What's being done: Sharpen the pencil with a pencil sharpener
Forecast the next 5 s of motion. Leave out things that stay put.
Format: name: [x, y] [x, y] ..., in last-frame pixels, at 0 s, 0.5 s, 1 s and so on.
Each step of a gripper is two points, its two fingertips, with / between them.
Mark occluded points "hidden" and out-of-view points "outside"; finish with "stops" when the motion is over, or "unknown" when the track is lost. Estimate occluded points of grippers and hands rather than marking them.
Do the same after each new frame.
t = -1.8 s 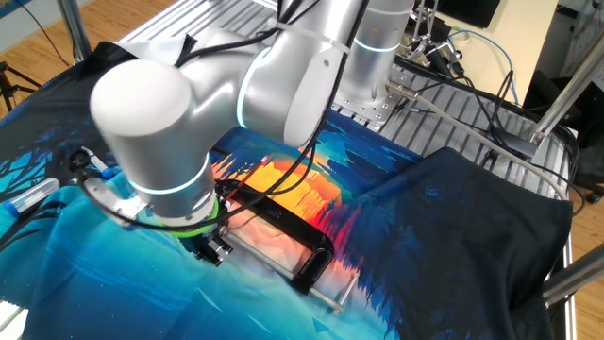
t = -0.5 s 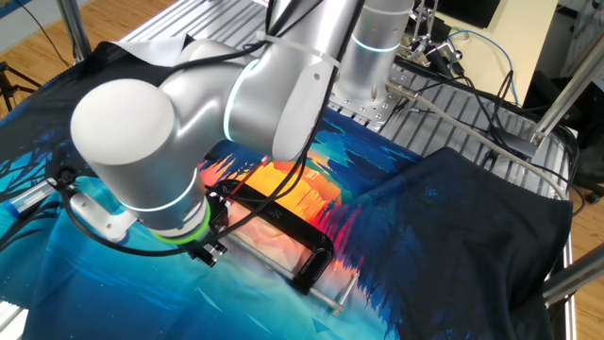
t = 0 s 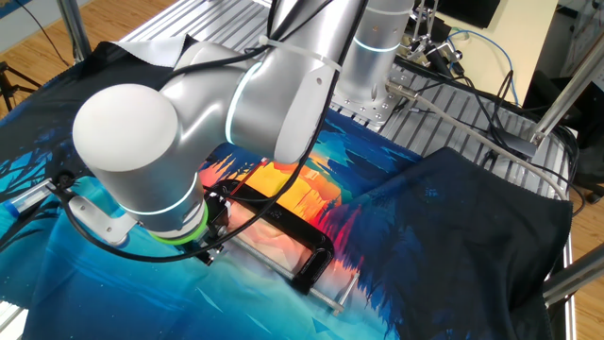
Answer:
gripper: [200, 252]/[200, 252] [196, 249]/[196, 249] [195, 247]/[195, 247] [194, 246]/[194, 246] [193, 246]/[193, 246] [192, 246]/[192, 246] [197, 247]/[189, 242] [201, 253]/[185, 243] [199, 250]/[191, 245] stops

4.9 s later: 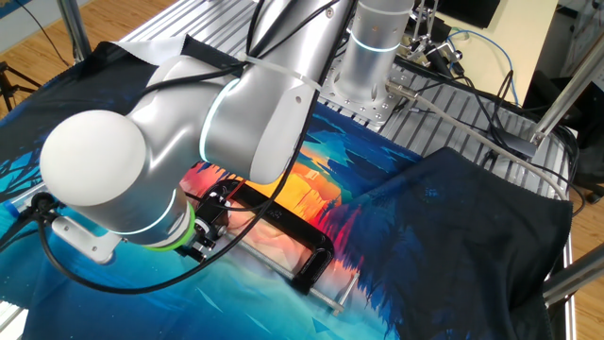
black C-clamp: [281, 240] [281, 240] [282, 240] [283, 241] [284, 241] [286, 242] [289, 242] [292, 242] stops
black pencil sharpener: [212, 214] [212, 214] [212, 216] [212, 217] [213, 218] [216, 220] [218, 220] [221, 221] stops
gripper: [197, 248]/[194, 246] [193, 245]/[190, 243] [189, 243]/[186, 241] [185, 240]/[182, 238] [185, 240]/[182, 238] [185, 239]/[182, 237] [189, 237]/[185, 235] [193, 237]/[190, 235] [204, 236]/[201, 234] stops

